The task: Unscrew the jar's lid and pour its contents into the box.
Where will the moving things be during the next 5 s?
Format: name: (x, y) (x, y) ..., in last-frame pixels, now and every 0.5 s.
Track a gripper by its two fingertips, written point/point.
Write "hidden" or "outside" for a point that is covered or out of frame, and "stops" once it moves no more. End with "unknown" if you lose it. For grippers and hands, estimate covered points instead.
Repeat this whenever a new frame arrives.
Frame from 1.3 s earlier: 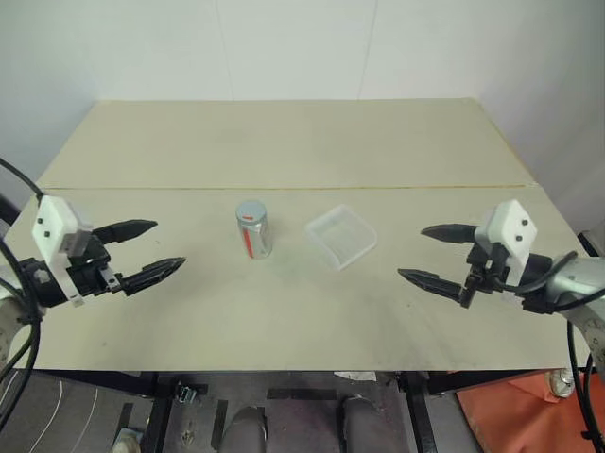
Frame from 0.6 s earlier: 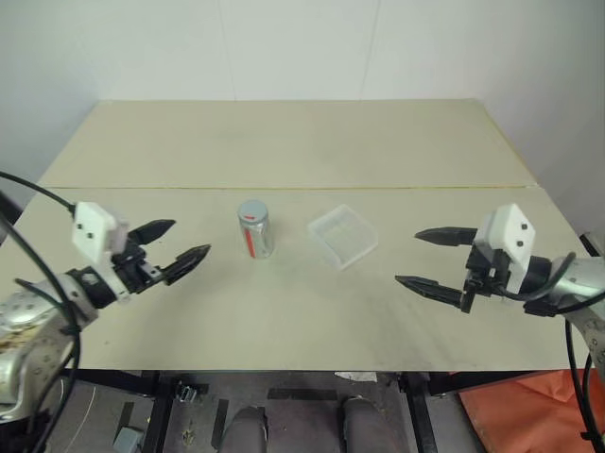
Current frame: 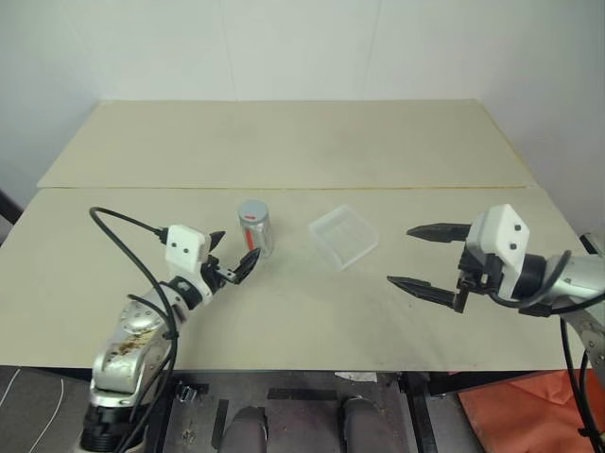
silver jar with red stripe: (255, 232) (257, 232) (259, 231) (260, 231) (261, 224) (274, 218) (294, 211) (315, 205) (312, 216) (308, 229) (303, 214)
grey lid with red mark: (251, 211) (254, 211) (257, 211) (259, 211) (260, 203) (272, 194) (293, 183) (313, 172) (311, 185) (308, 201) (302, 184)
left gripper: (226, 231)/(260, 247) (231, 227)/(269, 239) (236, 223)/(278, 232) (241, 220)/(285, 226) (247, 208)/(283, 217) (268, 200)/(294, 213) (300, 194)/(315, 212) (331, 188)/(337, 211) (329, 199)/(331, 227) (326, 213)/(323, 246) (321, 198)/(324, 223)
right gripper: (406, 233)/(387, 277) (409, 230)/(388, 275) (412, 227)/(389, 273) (414, 225)/(390, 272) (400, 212)/(377, 262) (374, 195)/(352, 240) (340, 173)/(320, 211) (306, 152)/(287, 181) (305, 165)/(297, 210) (303, 180)/(308, 244) (320, 158)/(304, 208)

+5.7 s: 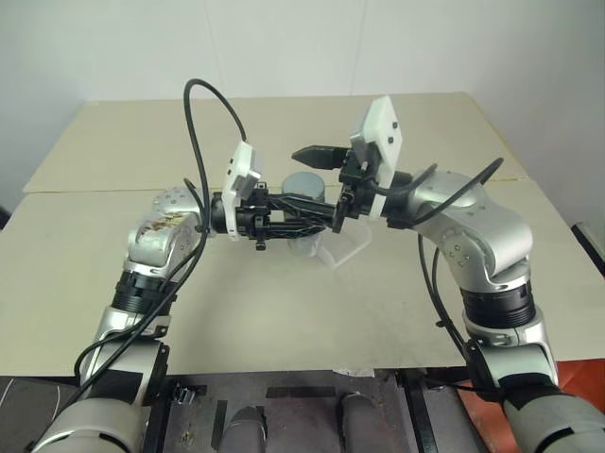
silver jar with red stripe: (304, 218) (304, 219) (304, 220) (305, 222) (302, 221) (299, 218) (290, 216) (298, 217) (300, 215) (298, 216) (293, 215)
grey lid with red mark: (303, 189) (303, 190) (303, 191) (305, 193) (302, 193) (298, 190) (288, 188) (296, 189) (298, 186) (297, 186) (292, 187)
left gripper: (321, 202)/(326, 227) (322, 204)/(326, 229) (322, 205)/(325, 231) (323, 206)/(326, 233) (320, 206)/(322, 232) (316, 202)/(319, 229) (308, 201)/(311, 228) (316, 200)/(320, 227) (317, 199)/(321, 225) (316, 200)/(319, 227) (310, 199)/(314, 226)
right gripper: (291, 156)/(268, 198) (296, 147)/(272, 190) (301, 138)/(276, 182) (292, 148)/(269, 192) (286, 157)/(264, 202) (299, 161)/(277, 205) (356, 144)/(329, 179) (344, 157)/(321, 200) (300, 157)/(277, 199) (291, 160)/(267, 201) (313, 164)/(289, 205)

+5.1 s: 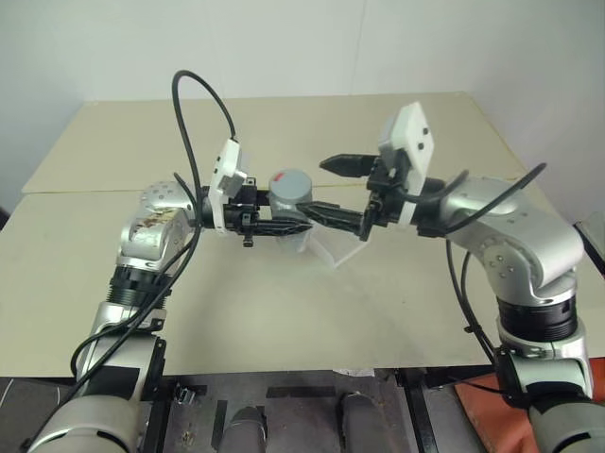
silver jar with red stripe: (292, 215) (294, 216) (299, 218) (299, 218) (296, 222) (282, 219) (270, 197) (282, 174) (326, 143) (313, 162) (287, 165)
grey lid with red mark: (290, 187) (292, 189) (298, 190) (298, 190) (301, 179) (352, 182) (423, 222) (428, 250) hidden hidden hidden
left gripper: (309, 198)/(313, 226) (312, 201)/(316, 228) (316, 203)/(320, 230) (317, 203)/(320, 230) (314, 208)/(317, 235) (296, 206)/(302, 232) (279, 182)/(292, 206) (283, 157)/(302, 184) (336, 133)/(351, 139) (316, 154)/(334, 163) (282, 156)/(305, 167)
right gripper: (319, 165)/(295, 206) (343, 176)/(320, 216) (313, 169)/(292, 211) (299, 169)/(278, 207) (297, 162)/(279, 193) (350, 169)/(329, 189) (429, 202)/(400, 213) (439, 209)/(402, 221) (407, 213)/(382, 238) (404, 211)/(378, 238) (402, 211)/(376, 239)

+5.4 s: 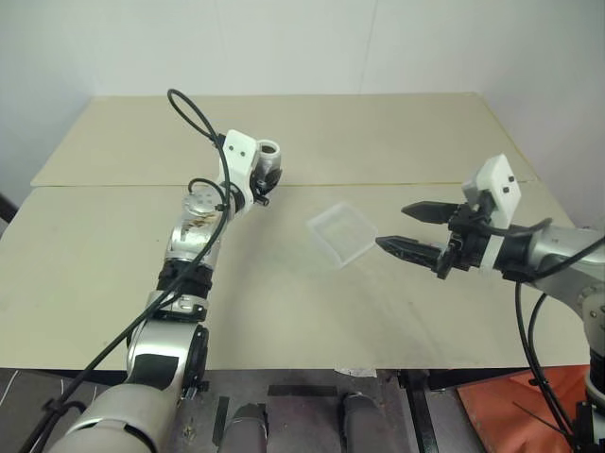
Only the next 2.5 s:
silver jar with red stripe: (266, 167) (301, 167) (348, 172) (347, 163) (269, 141) (255, 193)
grey lid with red mark: hidden hidden (450, 257) (444, 256) (438, 254) (430, 251)
left gripper: (255, 158)/(282, 170) (298, 158)/(320, 167) (357, 163)/(371, 171) (355, 153)/(370, 160) (260, 133)/(285, 146) (243, 180)/(273, 188)
right gripper: (401, 210)/(374, 240) (402, 204)/(376, 235) (404, 198)/(377, 229) (411, 196)/(381, 225) (406, 198)/(379, 229) (402, 200)/(376, 231)

